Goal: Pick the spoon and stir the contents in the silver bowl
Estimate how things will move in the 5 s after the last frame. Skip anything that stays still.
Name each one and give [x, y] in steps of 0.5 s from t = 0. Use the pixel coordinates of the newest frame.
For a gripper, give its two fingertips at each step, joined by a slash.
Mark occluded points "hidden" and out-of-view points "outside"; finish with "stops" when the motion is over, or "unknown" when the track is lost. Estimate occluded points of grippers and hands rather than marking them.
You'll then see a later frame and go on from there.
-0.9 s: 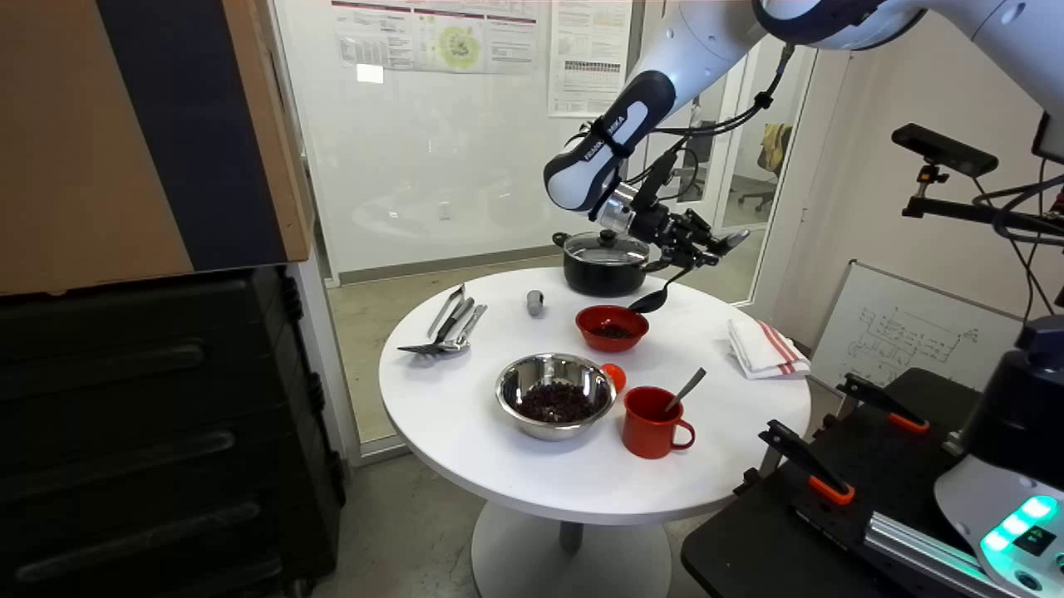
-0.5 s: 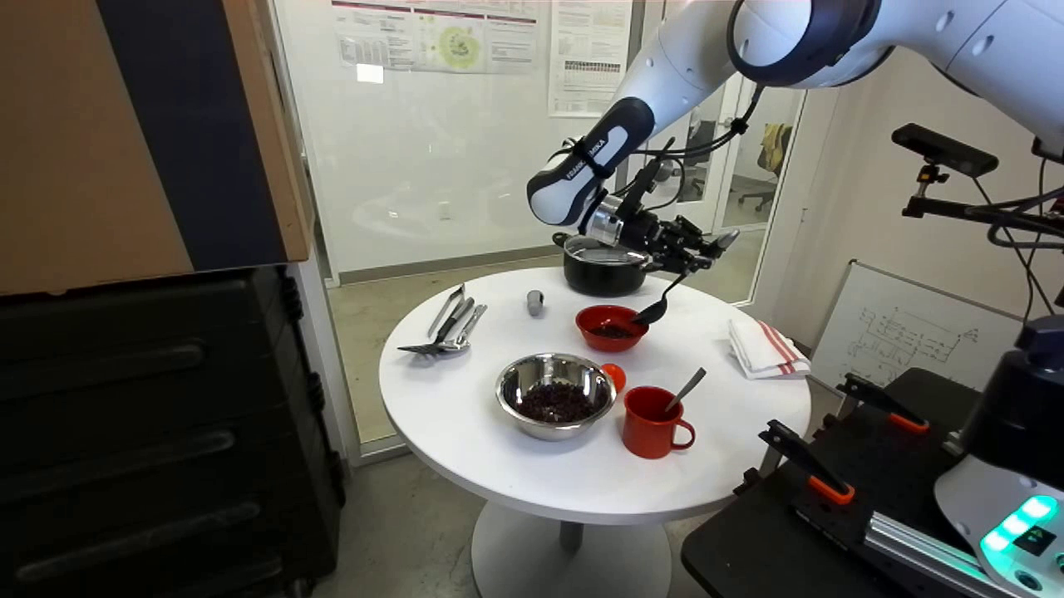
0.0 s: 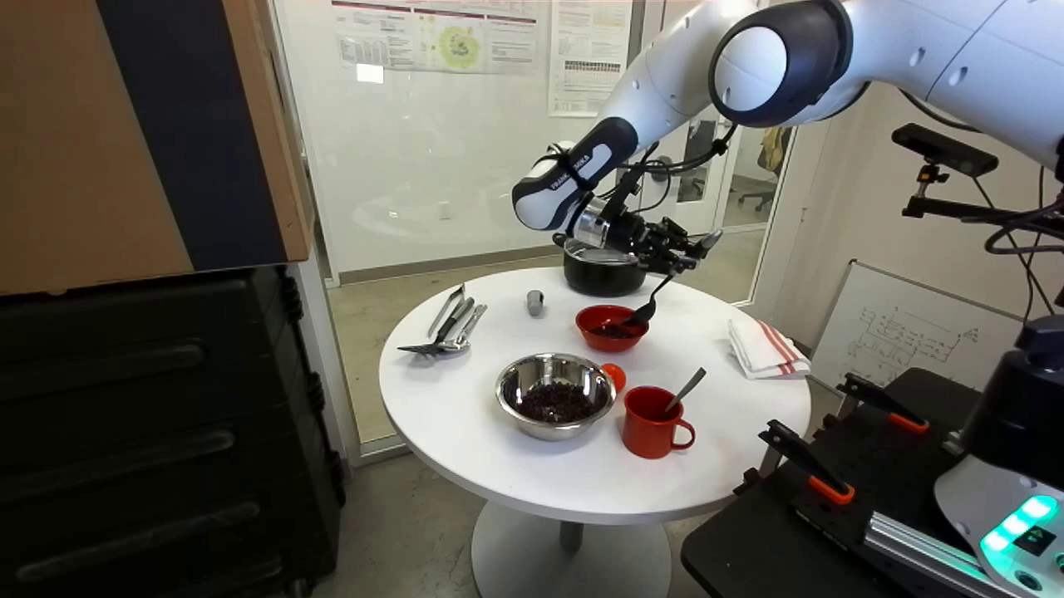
black serving spoon: [668, 281] [659, 281] [669, 265] [654, 271] [641, 272] [631, 272] [628, 269] [611, 302] [605, 326] [626, 332] [632, 351]
gripper: [708, 254]/[704, 265] [700, 254]/[695, 264] [712, 231]/[707, 239] [701, 234]/[695, 240] [695, 258]/[686, 260] [682, 260]/[671, 257] [679, 258]/[668, 254] [662, 282]/[653, 284] [656, 311]/[650, 319] [682, 325]/[679, 336] [690, 324]/[685, 344]

